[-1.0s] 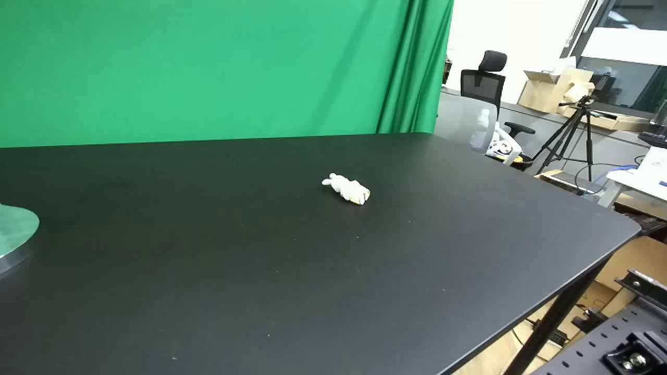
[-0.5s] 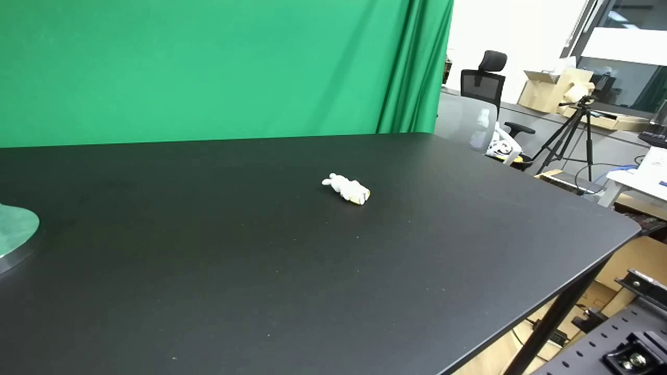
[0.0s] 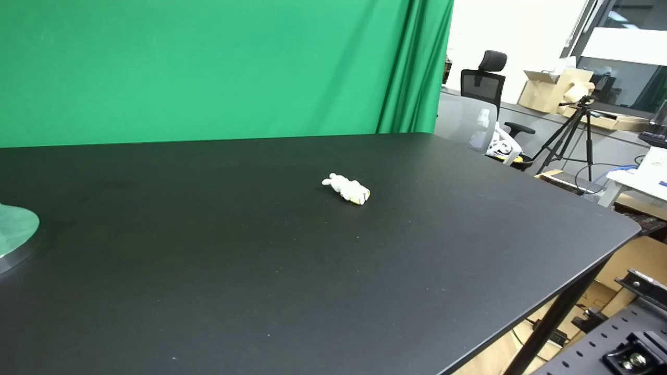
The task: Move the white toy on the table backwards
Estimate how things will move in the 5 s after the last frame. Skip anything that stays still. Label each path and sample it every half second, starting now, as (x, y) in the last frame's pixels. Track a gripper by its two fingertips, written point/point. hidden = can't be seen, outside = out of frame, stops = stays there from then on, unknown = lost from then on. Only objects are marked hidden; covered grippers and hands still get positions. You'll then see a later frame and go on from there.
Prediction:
gripper: outside (471, 33)/(437, 31) (417, 79)/(404, 86) (415, 87)/(400, 94) (393, 121)/(370, 130) (369, 147)/(343, 156) (366, 156)/(341, 166) (369, 176)/(346, 190) (356, 189)/(344, 197) (352, 192)/(344, 197) (358, 194)/(349, 199)

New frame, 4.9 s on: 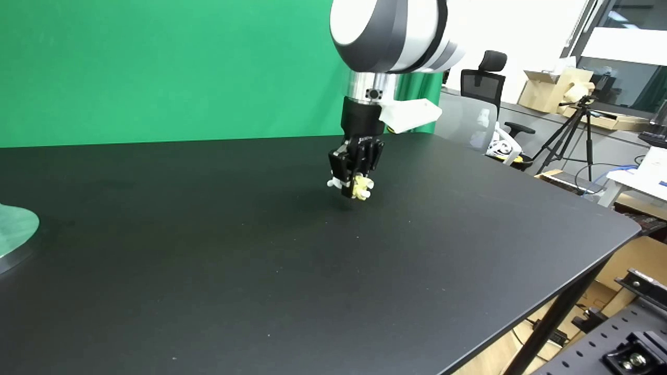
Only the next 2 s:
white plush toy: (352, 184) (362, 207) (371, 227) stops
gripper: (355, 191)/(347, 195) (365, 213)/(354, 219) (376, 220)/(359, 228) (388, 209)/(350, 222) (385, 176)/(343, 186)

